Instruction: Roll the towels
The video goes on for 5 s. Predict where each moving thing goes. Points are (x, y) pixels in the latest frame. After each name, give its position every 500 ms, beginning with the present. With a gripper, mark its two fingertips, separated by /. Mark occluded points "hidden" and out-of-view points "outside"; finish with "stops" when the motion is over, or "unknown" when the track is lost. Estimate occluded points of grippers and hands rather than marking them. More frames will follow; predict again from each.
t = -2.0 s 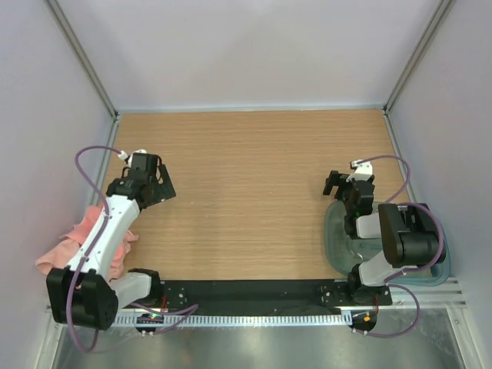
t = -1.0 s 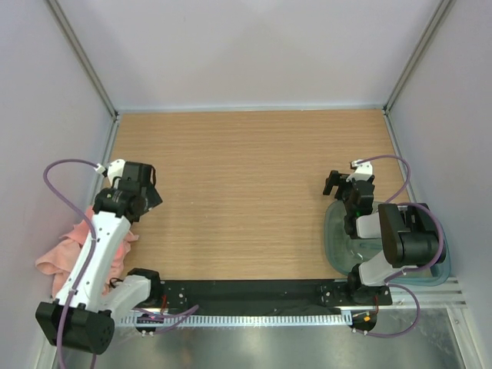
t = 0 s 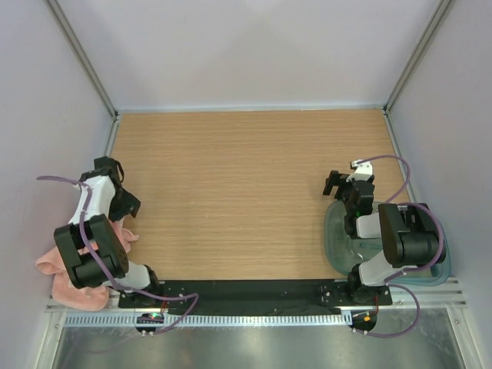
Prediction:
coral pink rabbit towel: (100, 234) (116, 225) (174, 190) (222, 176) (221, 176) (219, 175) (219, 175) (219, 175) (217, 179) (220, 180) (226, 181)
robot's left gripper: (113, 234)/(133, 217) (126, 213)/(126, 213) (201, 157)/(201, 157) (236, 169)/(260, 164) (188, 161)/(212, 153) (180, 161)/(202, 153) (189, 154)/(206, 148) (202, 153)/(202, 153) (193, 144)/(193, 144) (166, 146)/(166, 146) (165, 172)/(165, 171)
robot's right gripper: (328, 179)/(352, 181) (328, 179)/(352, 181) (328, 179)/(352, 181) (327, 179)/(351, 181) (320, 118)/(344, 125) (266, 182)/(282, 188) (256, 185)/(273, 190) (249, 189)/(262, 192) (254, 193)/(254, 193) (270, 150)/(270, 150) (289, 161)/(289, 161)

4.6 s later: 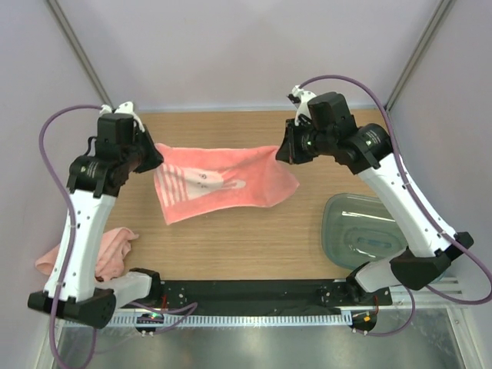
coral pink rabbit towel: (221, 181) (228, 181) (233, 181) stops
robot's left gripper: (162, 156)/(162, 156) (173, 172)/(173, 172) (161, 155)/(185, 147) (156, 197)/(179, 187) (160, 211)/(178, 199) (165, 211)/(175, 204) (165, 207)/(173, 201) (170, 204)/(171, 204) stops
robot's right gripper: (278, 156)/(278, 156) (285, 163)/(285, 163) (285, 136)/(309, 138) (296, 165)/(321, 168) (288, 187)/(310, 190) (283, 190)/(304, 193) (283, 195)/(303, 197) (280, 199)/(300, 201) (285, 207)/(300, 209) (289, 206)/(301, 208) (294, 205)/(295, 205)

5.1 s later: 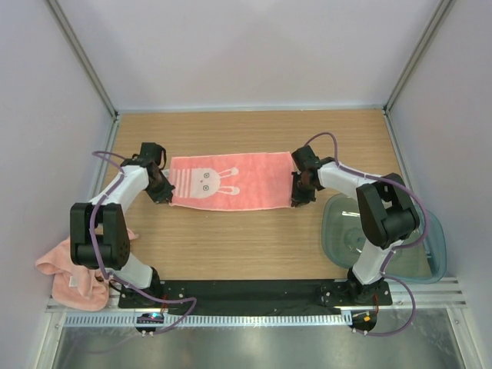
robot's left gripper: (169, 201)/(169, 201) (168, 201)/(168, 201) (162, 205)/(162, 205) (161, 197)/(161, 197) (165, 184)/(165, 184) (166, 178)/(166, 178) (165, 175)/(165, 175) (157, 180)/(171, 173) (143, 186)/(163, 175) (160, 195)/(175, 187) (175, 198)/(183, 194)
robot's right gripper: (294, 205)/(294, 205) (294, 210)/(295, 210) (298, 207)/(298, 207) (292, 185)/(292, 185) (289, 177)/(289, 177) (286, 167)/(287, 167) (286, 164)/(287, 164) (278, 159)/(294, 163) (279, 155)/(300, 159) (243, 179)/(246, 179) (211, 193)/(211, 193)

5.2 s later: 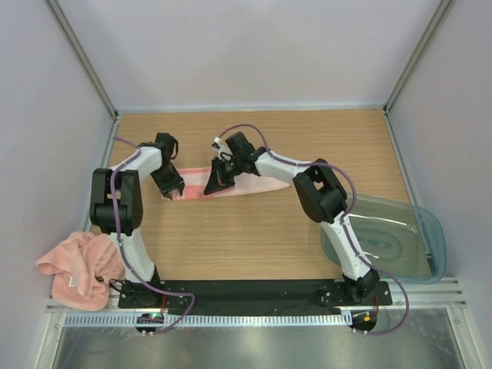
robot's left gripper: (173, 198)/(180, 194) (172, 198)/(179, 194) (172, 198)/(178, 194) (170, 195)/(176, 192) (168, 195)/(174, 191) (160, 189)/(176, 180) (157, 175)/(177, 169) (160, 180)/(179, 174) stops
robot's right gripper: (206, 193)/(206, 193) (211, 197)/(211, 197) (239, 197)/(239, 197) (262, 188)/(262, 188) (272, 186)/(272, 186) (293, 175)/(293, 175) (293, 182)/(302, 188) (286, 189)/(295, 195) (286, 188)/(291, 191) (290, 190)/(290, 190) (322, 185)/(323, 185)

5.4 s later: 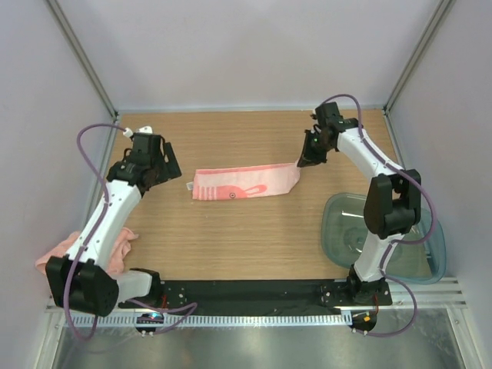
coral pink rabbit towel: (245, 181) (240, 182) (234, 182) (231, 183) (228, 183) (225, 184) (222, 185) (220, 185) (220, 185) (222, 186) (226, 187)
robot's left gripper: (152, 179)/(175, 171) (150, 183)/(172, 175) (150, 183)/(172, 175) (150, 183)/(171, 175) (150, 183)/(171, 175) (150, 183)/(171, 175) (150, 183)/(171, 175) (149, 184)/(170, 176) (153, 187)/(174, 181) stops
robot's right gripper: (299, 165)/(300, 166) (255, 158)/(255, 158) (235, 165)/(236, 165) (221, 173)/(222, 173) (212, 181)/(213, 181) (201, 187)/(202, 187) (188, 191)/(201, 191) (198, 175)/(216, 176) (240, 194)/(251, 195) (250, 201)/(256, 202) (257, 198)/(263, 198)

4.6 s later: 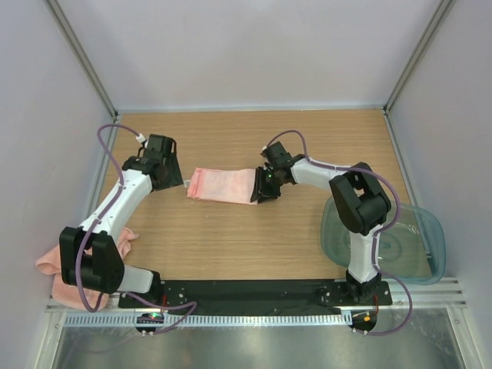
robot's left gripper: (155, 188)/(175, 183) (155, 188)/(175, 183) (155, 188)/(175, 184) (156, 189)/(176, 184) (156, 189)/(176, 184) (156, 188)/(176, 184) (156, 188)/(176, 183) (155, 187)/(175, 182) (157, 187)/(177, 183) (184, 188)/(199, 188) (196, 204)/(207, 203)
robot's right gripper: (252, 201)/(258, 202) (257, 190)/(263, 190) (258, 179)/(258, 179) (259, 184)/(259, 184) (252, 169)/(252, 169) (252, 174)/(252, 174) (255, 175)/(255, 175) (250, 195)/(250, 195) (254, 198)/(254, 198) (260, 193)/(260, 193) (258, 187)/(258, 187)

